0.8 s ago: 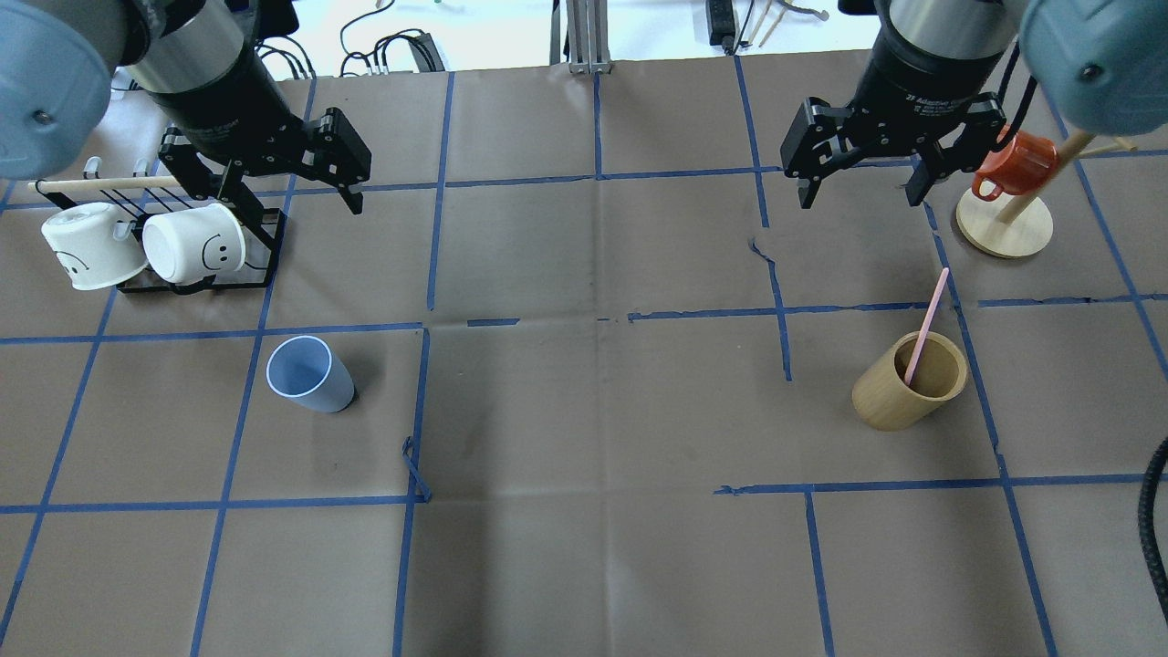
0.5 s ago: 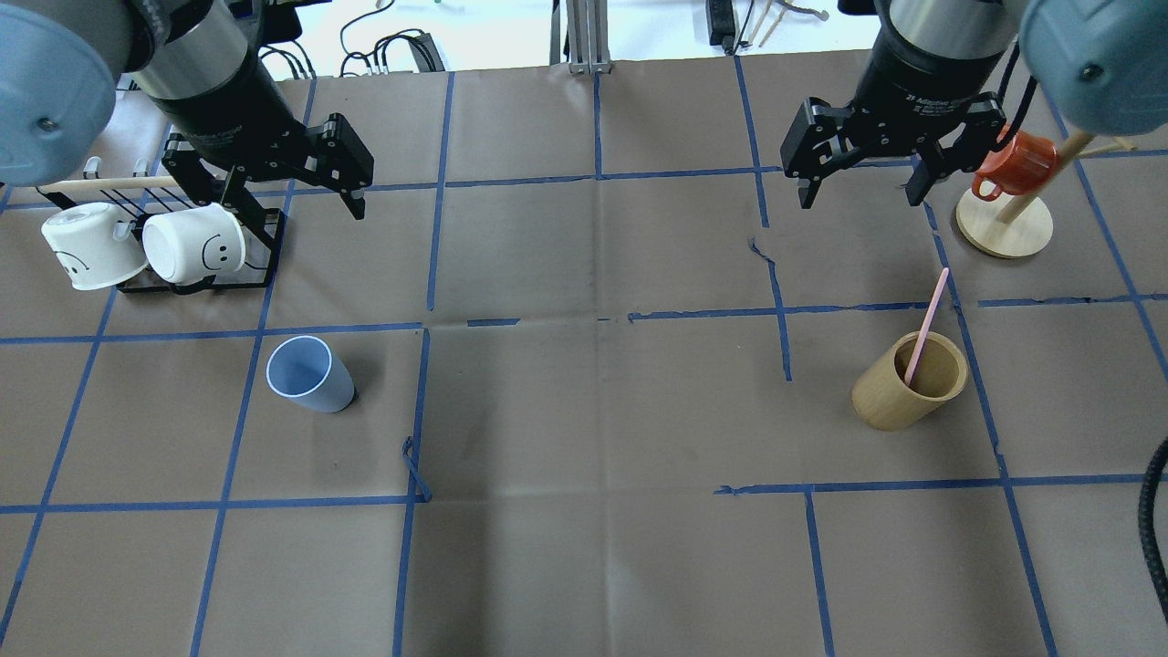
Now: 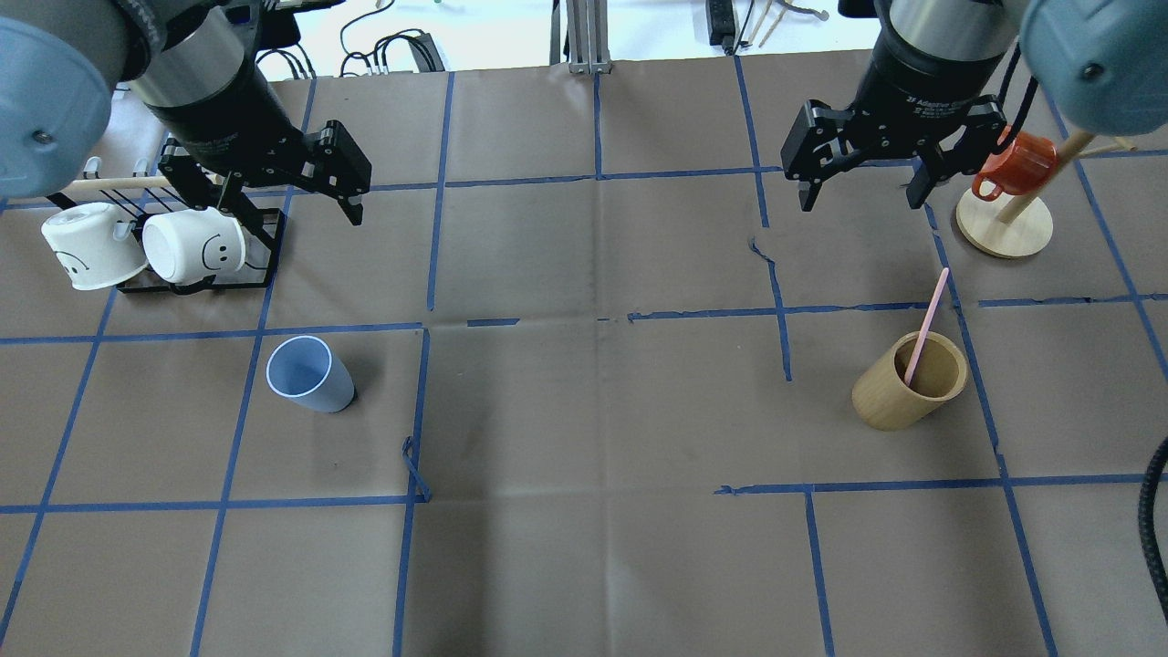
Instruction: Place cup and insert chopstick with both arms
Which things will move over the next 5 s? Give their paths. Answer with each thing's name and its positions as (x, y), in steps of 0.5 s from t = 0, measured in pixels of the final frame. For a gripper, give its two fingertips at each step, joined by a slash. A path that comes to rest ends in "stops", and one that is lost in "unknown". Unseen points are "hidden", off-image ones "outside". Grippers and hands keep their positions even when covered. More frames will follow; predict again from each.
light blue cup: (310, 374) (310, 374) (310, 374) (312, 375) (317, 379) (333, 367) (403, 306) (531, 256) (581, 278) (594, 289) (601, 293)
pink chopstick: (923, 336) (923, 336) (923, 336) (923, 336) (923, 336) (923, 337) (926, 336) (941, 310) (964, 256) (921, 229) (891, 215)
robot's left gripper: (264, 232)/(355, 224) (270, 297)/(353, 289) (296, 359)/(367, 356) (308, 388)/(371, 385) (332, 387)/(354, 386) (355, 357)/(358, 356) (440, 282)/(443, 282) (566, 241)/(569, 240) (608, 267)/(612, 266) (616, 286)/(621, 285) (588, 275)/(638, 269)
robot's right gripper: (812, 203)/(911, 200) (877, 209)/(973, 200) (924, 245)/(1012, 231) (905, 285)/(988, 274) (892, 295)/(972, 286) (913, 292)/(946, 289) (928, 286)/(934, 285) (944, 234)/(949, 234) (980, 162)/(986, 162) (929, 126)/(936, 125) (893, 122)/(900, 122)

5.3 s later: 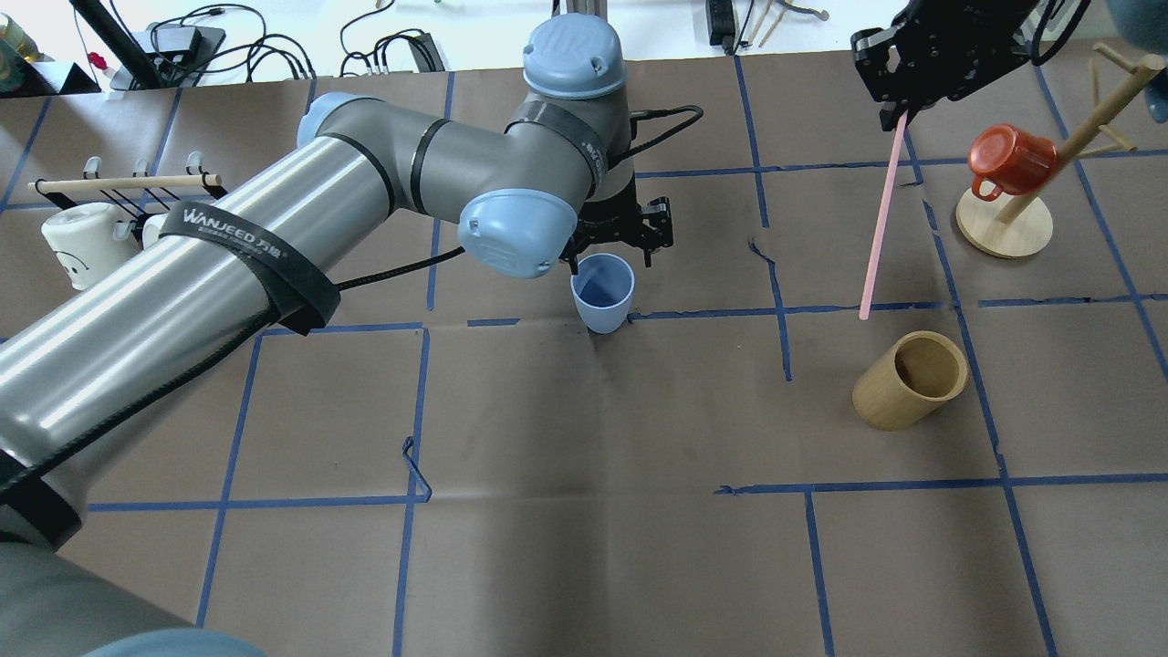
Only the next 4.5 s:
pink chopstick: (883, 215) (822, 181) (714, 175) (606, 170) (604, 210) (605, 242) stops
robot's left gripper: (554, 253)/(626, 242) (432, 199)/(512, 175) (340, 183)/(427, 164) (284, 204)/(376, 191) stops
robot's right gripper: (879, 122)/(885, 122) (822, 90)/(829, 90) (690, 62)/(696, 62) (609, 94)/(614, 94) (606, 146)/(610, 146) (611, 181)/(616, 181) (598, 146)/(657, 148) (755, 142)/(854, 134) (828, 191)/(929, 186) (821, 195)/(922, 194)

